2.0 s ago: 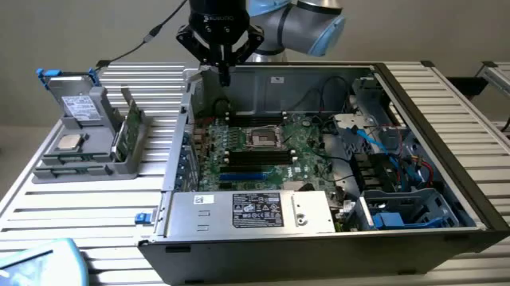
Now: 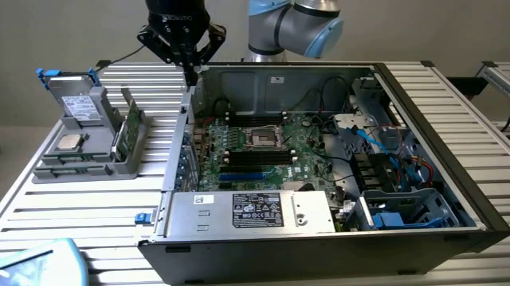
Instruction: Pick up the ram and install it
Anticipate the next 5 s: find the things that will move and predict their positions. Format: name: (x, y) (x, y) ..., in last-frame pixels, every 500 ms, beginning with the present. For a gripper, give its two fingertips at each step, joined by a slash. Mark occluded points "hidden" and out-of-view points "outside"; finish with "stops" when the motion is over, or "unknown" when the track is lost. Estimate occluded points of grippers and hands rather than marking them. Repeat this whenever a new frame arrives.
gripper: (195, 82)/(194, 82) (181, 81)/(181, 81) (168, 80)/(168, 80) (155, 80)/(154, 80) (141, 79)/(141, 79) (128, 79)/(128, 79) (114, 79)/(114, 79) (98, 79)/(98, 79) (82, 79)/(82, 79) (68, 80)/(68, 80) (58, 81)/(58, 81)

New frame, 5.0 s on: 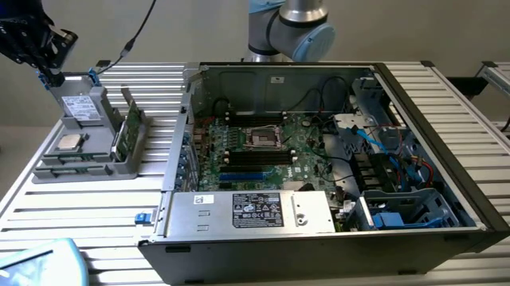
gripper: (58, 81)/(58, 81) (53, 82)/(52, 82) (50, 84)/(49, 84) (47, 86)/(47, 86) (46, 87)/(46, 87) (46, 87)/(46, 87) stops

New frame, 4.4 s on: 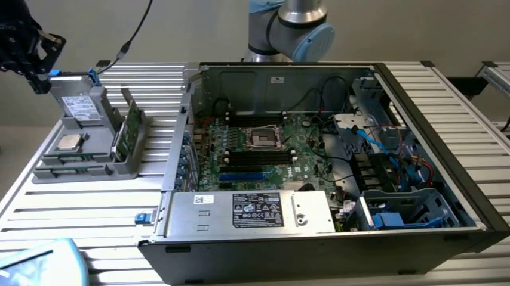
gripper: (44, 88)/(43, 88) (43, 89)/(42, 89) (42, 91)/(42, 91) (42, 93)/(42, 93) (43, 96)/(42, 96) (44, 99)/(43, 100) (44, 102)/(44, 102) (45, 104)/(45, 104) (45, 106)/(45, 106) (46, 107)/(46, 108) (50, 108)/(50, 108)

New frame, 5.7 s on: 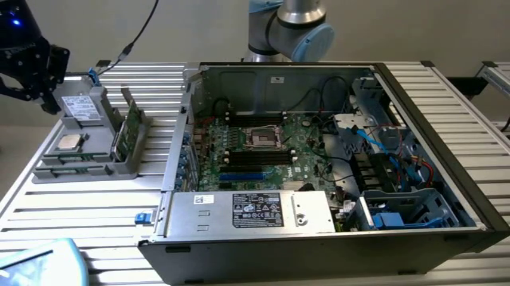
gripper: (53, 109)/(52, 110) (53, 111)/(53, 111) (54, 113)/(54, 113) (56, 115)/(55, 115) (57, 116)/(57, 116) (58, 116)/(57, 116) (52, 116)/(52, 117) (49, 117)/(49, 117) (49, 117)/(49, 117) (49, 117)/(49, 117) (51, 113)/(46, 121)

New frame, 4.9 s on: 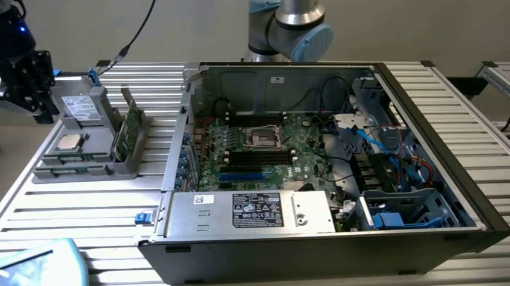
gripper: (51, 114)/(47, 120) (53, 113)/(46, 124) (54, 117)/(48, 127) (56, 121)/(49, 131) (58, 125)/(52, 135) (59, 128)/(54, 139) (59, 132)/(54, 142) (60, 135)/(55, 145) (62, 139)/(57, 149) (64, 143)/(59, 154) (68, 147)/(64, 157)

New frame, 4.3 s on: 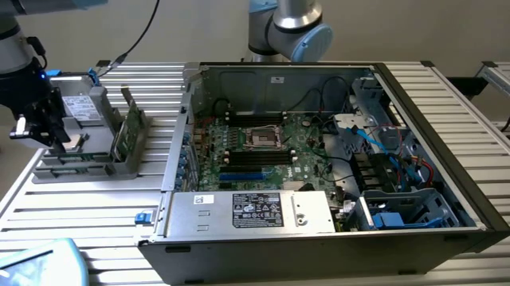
gripper: (63, 142)/(58, 152) (66, 145)/(61, 156) (70, 149)/(66, 159) (73, 152)/(68, 162) (74, 155)/(71, 165) (76, 157)/(72, 168) (78, 160)/(74, 170) (79, 163)/(76, 173) stops

